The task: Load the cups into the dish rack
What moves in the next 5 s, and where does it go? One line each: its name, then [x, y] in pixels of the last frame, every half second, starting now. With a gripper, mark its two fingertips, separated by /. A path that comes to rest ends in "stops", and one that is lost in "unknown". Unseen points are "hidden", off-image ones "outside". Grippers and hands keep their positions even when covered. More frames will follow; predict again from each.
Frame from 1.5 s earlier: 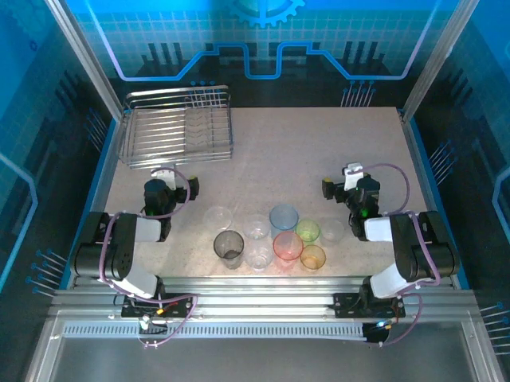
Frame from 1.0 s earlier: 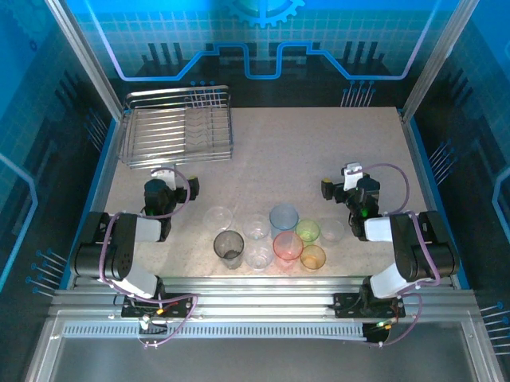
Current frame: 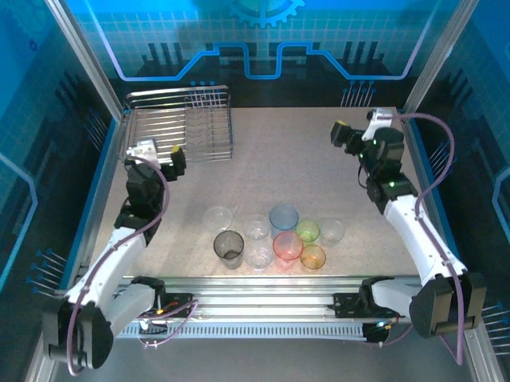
metal wire dish rack: [177, 127] [177, 127] [177, 127] [176, 127] [176, 127] [178, 128] [186, 135] [224, 143] [252, 152] [256, 164] [258, 171]
robot's left gripper: [142, 153]/[174, 148] [132, 182]/[162, 170] [144, 199]/[171, 184] [153, 200]/[179, 187] [154, 199]/[180, 186] [157, 199]/[184, 187] [155, 201]/[182, 188] [152, 202]/[180, 189] [161, 196]/[189, 187] stops
robot's right gripper: [340, 124]/[368, 128] [270, 135]/[290, 138] [233, 141]/[251, 143] [227, 142]/[239, 144] [227, 136]/[235, 137] [233, 133]/[233, 133] [246, 136]/[247, 136] [285, 157]/[286, 157] [312, 168]/[312, 168] [318, 182]/[318, 182] [324, 190]/[324, 190]

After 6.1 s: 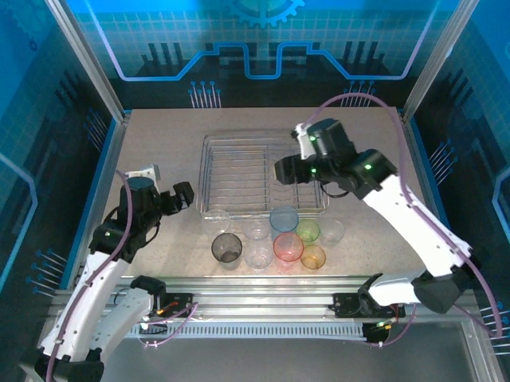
tall clear cup: [217, 227] [217, 227] [217, 227] [216, 227] [216, 228] [210, 226] [229, 184] [263, 147] [264, 140] [258, 142] [250, 139]
robot's left gripper: [157, 195]/[186, 187] [157, 210]/[187, 203] [155, 214]/[184, 206] [154, 218]/[182, 208] [150, 219]/[178, 207] [144, 218]/[172, 204] [143, 188]/[169, 183] [205, 159]/[221, 160] [227, 151]/[233, 156] [236, 147]/[240, 151] [240, 148]/[243, 149]
robot's right gripper: [279, 169]/[299, 163] [243, 192]/[259, 185] [214, 216]/[228, 206] [222, 221]/[230, 214] [226, 215]/[226, 215] [219, 211]/[220, 211] [254, 169]/[254, 169] [296, 142]/[296, 142] [293, 140]/[293, 140] [284, 143]/[284, 143] [281, 140]/[281, 140]

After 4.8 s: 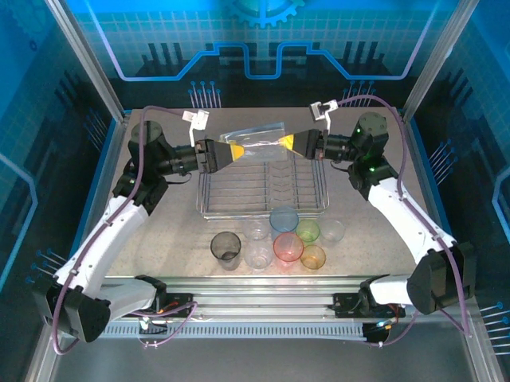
tall clear cup: [255, 144] [241, 131] [232, 131] [222, 146] [218, 150] stops
robot's left gripper: [240, 148]/[243, 150] [234, 146]/[243, 145] [205, 126]/[225, 124] [209, 144]/[228, 146] [209, 150]/[227, 154] [206, 146]/[223, 151] [201, 142]/[227, 150] [197, 132]/[225, 139] [179, 142]/[210, 144] [166, 183]/[197, 177] [165, 193]/[196, 186]
robot's right gripper: [282, 141]/[282, 141] [286, 139]/[289, 143] [328, 170]/[341, 174] [339, 178]/[353, 180] [338, 182]/[351, 184] [333, 183]/[346, 185] [329, 181]/[342, 182] [324, 177]/[338, 178] [296, 175]/[311, 172] [240, 220]/[253, 210] [231, 243]/[242, 229]

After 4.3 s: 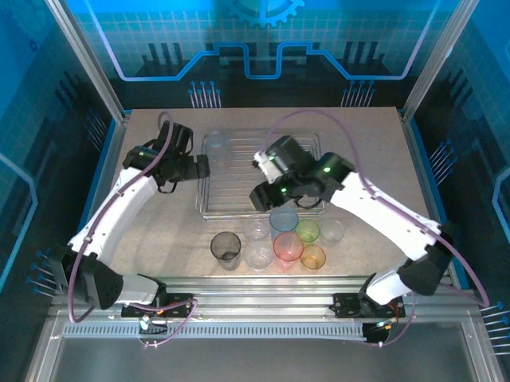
tall dark gray cup: [226, 250] [226, 249] [226, 249] [229, 242] [245, 212] [268, 170] [265, 159] [254, 165] [248, 163] [244, 158] [235, 160]
robot's left gripper: [169, 172]/[201, 168] [165, 190]/[196, 183] [163, 195]/[193, 188] [143, 194]/[173, 180] [151, 178]/[178, 167] [210, 158]/[224, 162] [228, 162]/[236, 167] [236, 162]/[238, 171] [240, 167]/[242, 173] [237, 171]/[241, 175] [210, 165]/[226, 163]
robot's right gripper: [255, 201]/[269, 193] [231, 238]/[242, 225] [234, 242]/[242, 232] [234, 234]/[235, 233] [249, 204]/[250, 203] [300, 160]/[300, 160] [289, 154]/[289, 154] [275, 162]/[275, 162] [274, 161]/[274, 161] [273, 165]/[276, 164] [304, 176]/[320, 179]

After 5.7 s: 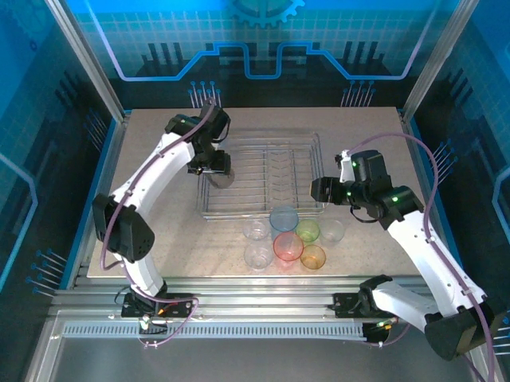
tall blue cup: [284, 225] [284, 225] [284, 225] [284, 225] [284, 225] [284, 225] [283, 225] [281, 226] [280, 224] [282, 213] [285, 201]
robot's left gripper: [203, 170]/[222, 172] [204, 173]/[223, 176] [208, 169]/[226, 172] [205, 168]/[227, 172] [201, 163]/[230, 168] [190, 160]/[220, 163] [189, 174]/[219, 175] [190, 172]/[220, 173] [189, 174]/[219, 176] [193, 170]/[222, 173] [208, 163]/[232, 171]
robot's right gripper: [314, 187]/[331, 188] [314, 188]/[331, 188] [316, 189]/[334, 189] [314, 191]/[333, 191] [309, 194]/[328, 194] [291, 210]/[309, 206] [285, 215]/[299, 211] [288, 217]/[295, 214] [293, 214]/[293, 213] [291, 209]/[292, 209] [303, 193]/[303, 192]

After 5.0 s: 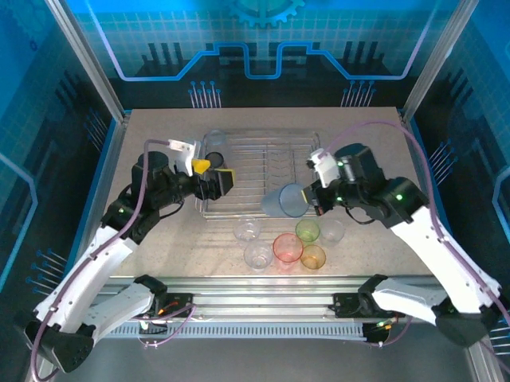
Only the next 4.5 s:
tall blue cup: [285, 201] [277, 168] [269, 162] [264, 162] [264, 162] [258, 157] [241, 169] [227, 185] [218, 195] [214, 197]
robot's left gripper: [210, 163]/[233, 172] [236, 164]/[246, 179] [244, 162]/[249, 176] [249, 162]/[251, 175] [251, 164]/[252, 172] [242, 162]/[250, 166] [217, 171]/[236, 172] [208, 189]/[228, 193] [201, 193]/[221, 198] [201, 195]/[220, 201]
robot's right gripper: [305, 191]/[305, 191] [308, 161]/[309, 160] [302, 155]/[302, 155] [296, 158]/[296, 157] [294, 157]/[294, 157] [298, 156]/[304, 156] [336, 165]/[347, 168] [340, 168]/[351, 172] stops

